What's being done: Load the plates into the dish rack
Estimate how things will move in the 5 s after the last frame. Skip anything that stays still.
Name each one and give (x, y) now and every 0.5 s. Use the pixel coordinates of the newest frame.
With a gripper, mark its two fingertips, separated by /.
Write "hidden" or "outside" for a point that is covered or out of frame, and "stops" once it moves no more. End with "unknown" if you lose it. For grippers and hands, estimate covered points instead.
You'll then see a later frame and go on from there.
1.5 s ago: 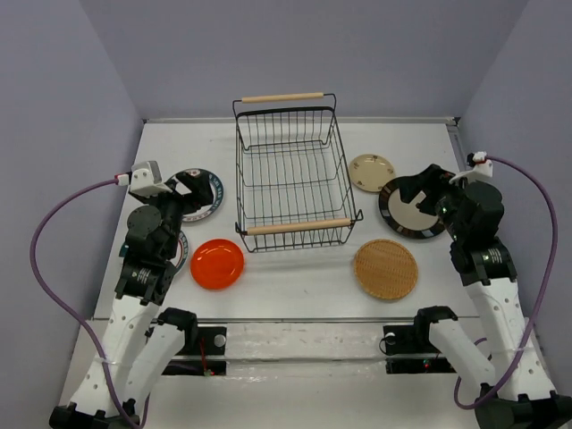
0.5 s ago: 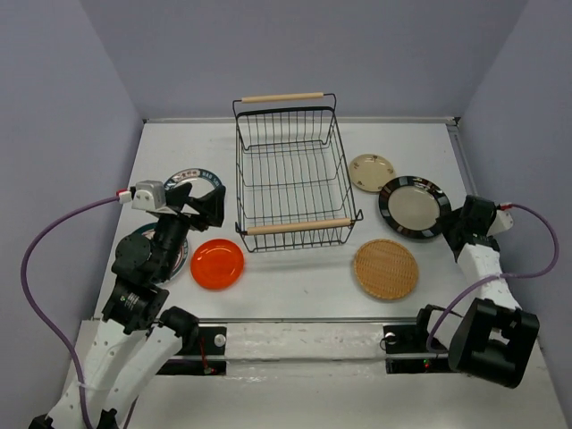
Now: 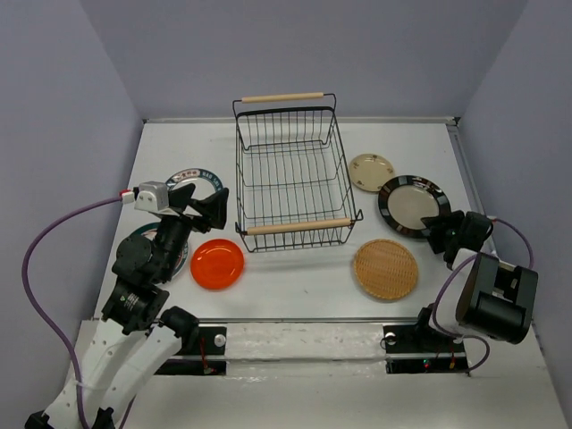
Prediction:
dark-rimmed plate: (414, 206) (428, 208) (442, 210) (409, 121) (367, 117) (330, 139) (328, 146) (327, 146) (323, 143) stops
robot's right gripper: (422, 219)/(426, 233) (419, 229)/(419, 229) (449, 226)/(449, 227) (450, 138)/(450, 139) (350, 95)/(350, 95) (348, 119)/(349, 119) (340, 127)/(340, 126) (338, 126)/(339, 126) (327, 122)/(336, 119) (325, 115)/(348, 109) (390, 152)/(404, 156)

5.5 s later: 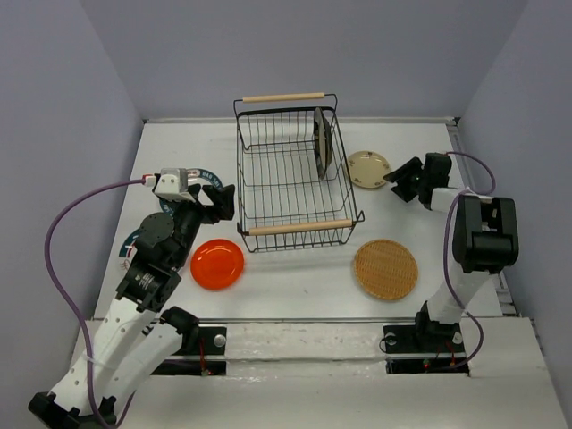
small cream plate: (368, 170) (368, 167) (331, 107) (292, 78) (286, 117) hidden (308, 147) (309, 148) (310, 149) (311, 152) (315, 155)
robot's left gripper: (201, 184)/(233, 184) (199, 183)/(231, 184) (196, 183)/(229, 185) (193, 183)/(226, 186) (194, 184)/(226, 186) (198, 184)/(230, 187) (210, 186)/(241, 190) (216, 187)/(246, 193) (218, 188)/(249, 195) (222, 190)/(252, 198) (225, 190)/(255, 198)
robot's right gripper: (384, 177)/(391, 187) (385, 179)/(385, 179) (415, 93)/(415, 93) (305, 84)/(305, 84) (297, 115)/(297, 115) (312, 137)/(312, 137) (320, 141)/(320, 141) (321, 141)/(321, 141) (322, 142)/(322, 142) (318, 146)/(320, 145) (302, 130)/(324, 126)

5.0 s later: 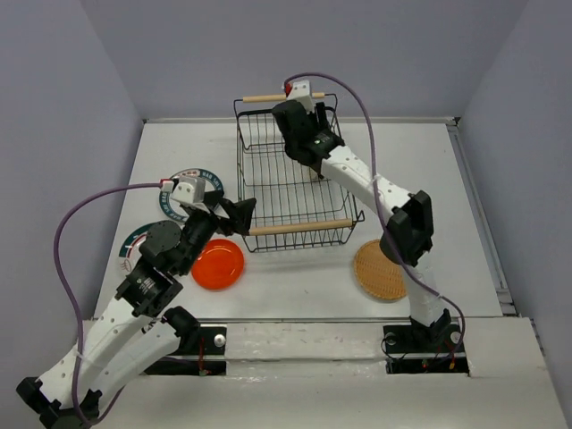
woven wicker plate: (385, 269) (385, 269) (385, 269) (385, 269) (385, 269) (391, 275) (397, 281) (372, 241) (328, 219) (323, 226) (319, 215)
robot's left gripper: (225, 190)/(255, 198) (284, 201)/(307, 218) (350, 264)/(368, 275) (351, 282)/(373, 283) (354, 278)/(371, 277) (371, 273)/(372, 273) (371, 288)/(372, 288) (342, 231)/(342, 232) (287, 220)/(287, 220) (290, 225)/(290, 226) (283, 206)/(284, 207)
robot's right gripper: (302, 130)/(324, 126) (321, 126)/(355, 122) (380, 135)/(412, 137) (382, 151)/(412, 154) (386, 153)/(413, 154) (385, 153)/(412, 154) (386, 156)/(414, 156) (372, 189)/(394, 169) (345, 201)/(360, 178) (333, 217)/(332, 204) (327, 194)/(327, 193)

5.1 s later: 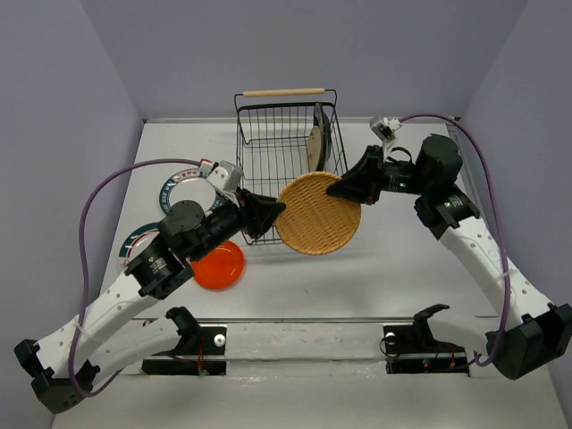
woven wicker plate: (318, 213) (302, 164) (301, 138) (305, 144) (308, 147) hidden (309, 147) stops
white plate with lettered green rim: (191, 195) (191, 195) (191, 195) (191, 195) (191, 195) (191, 195) (191, 195) (191, 195) (191, 195) (192, 193) (195, 179)
robot's left gripper: (274, 197)/(284, 203) (202, 182)/(236, 181) (198, 194)/(232, 192) (204, 193)/(237, 193) (206, 193)/(240, 193) (196, 191)/(229, 188) (169, 186)/(196, 173) (154, 199)/(170, 183) (149, 205)/(162, 193) (163, 199)/(169, 194) (167, 191)/(169, 189)
robot's right gripper: (327, 188)/(327, 188) (313, 127)/(313, 127) (313, 120)/(314, 120) (310, 127)/(310, 127) (309, 135)/(309, 134) (297, 138)/(318, 133) (299, 117)/(329, 109) (313, 162)/(338, 149) (313, 174)/(336, 161) (309, 176)/(332, 163) (304, 181)/(325, 168)

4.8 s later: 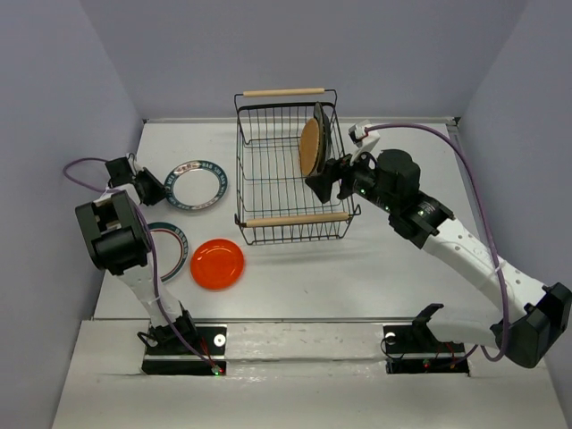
white plate with lettered green rim: (196, 185) (192, 167) (171, 134) (202, 148) (246, 173) (275, 136) hidden hidden (299, 146) stops
robot's left gripper: (167, 193)/(169, 190) (163, 174)/(163, 174) (140, 154)/(140, 154) (180, 157)/(180, 157) (211, 172)/(211, 172) (188, 180)/(213, 179) (207, 190)/(233, 192) stops
robot's right gripper: (305, 180)/(327, 167) (301, 183)/(322, 171) (293, 184)/(312, 173) (272, 180)/(288, 168) (264, 176)/(269, 172) (287, 136)/(288, 136) (312, 134)/(313, 133) (311, 142)/(312, 142) (306, 151)/(311, 151) (292, 145)/(316, 144) (252, 182)/(276, 173)

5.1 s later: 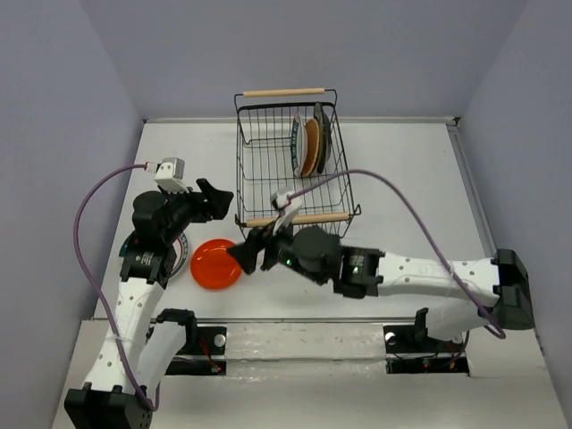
orange plate: (217, 264) (217, 264) (217, 264) (216, 264) (214, 264) (229, 269) (232, 277) (275, 128) hidden (283, 135) (286, 145)
robot's left gripper: (205, 193)/(231, 192) (202, 192)/(228, 191) (203, 192)/(229, 192) (205, 193)/(231, 192) (203, 193)/(229, 192) (201, 192)/(227, 191) (186, 190)/(213, 186) (188, 189)/(214, 186) (193, 190)/(218, 187) stops
robot's right gripper: (229, 243)/(249, 231) (240, 280)/(249, 278) (243, 268)/(255, 270) (239, 266)/(244, 269) (235, 264)/(237, 265) (252, 271)/(252, 271) (259, 268)/(259, 268) (297, 126)/(297, 126) (290, 116)/(290, 116) (291, 121)/(291, 121) (293, 133)/(293, 133)

